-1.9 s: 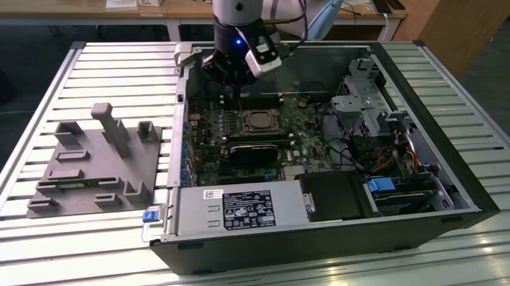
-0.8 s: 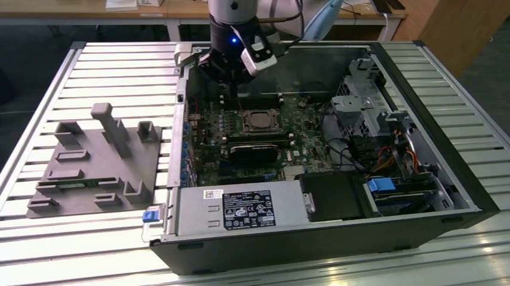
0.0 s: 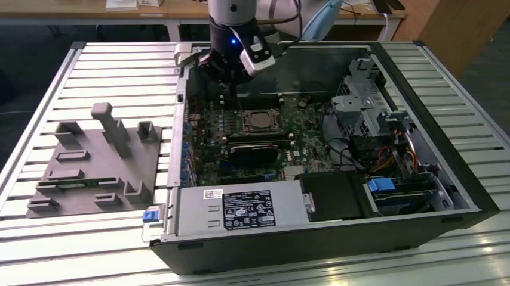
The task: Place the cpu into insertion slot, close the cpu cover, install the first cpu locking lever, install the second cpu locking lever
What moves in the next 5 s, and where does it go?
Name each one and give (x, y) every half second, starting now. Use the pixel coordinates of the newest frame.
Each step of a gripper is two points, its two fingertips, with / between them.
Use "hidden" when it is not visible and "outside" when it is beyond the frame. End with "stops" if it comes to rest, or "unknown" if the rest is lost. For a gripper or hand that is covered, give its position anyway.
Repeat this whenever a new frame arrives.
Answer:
metal CPU locking lever: (238, 102) (238, 102) (238, 102) (238, 102) (238, 102) (238, 102) (239, 102) (241, 101) (249, 103) (256, 105) (256, 105)
gripper: (233, 100)/(233, 100) (233, 101)/(233, 101) (232, 100)/(232, 100) (232, 100)/(231, 100) (231, 100)/(231, 100) (231, 100)/(231, 100) (231, 99)/(231, 99) (236, 98)/(236, 98) (245, 98)/(245, 98) (253, 98)/(253, 98) (253, 96)/(253, 96)

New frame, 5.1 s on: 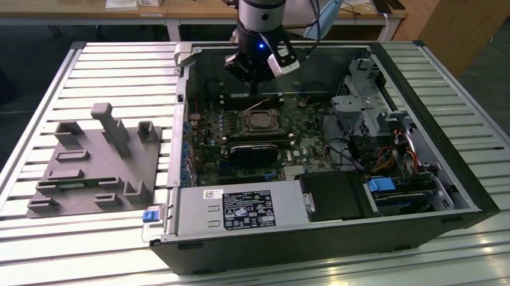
gripper: (253, 96)/(253, 96) (254, 97)/(254, 97) (255, 98)/(255, 98) (257, 100)/(257, 100) (258, 101)/(258, 101) (259, 102)/(259, 102) (260, 102)/(260, 102) (261, 102)/(261, 102) stops

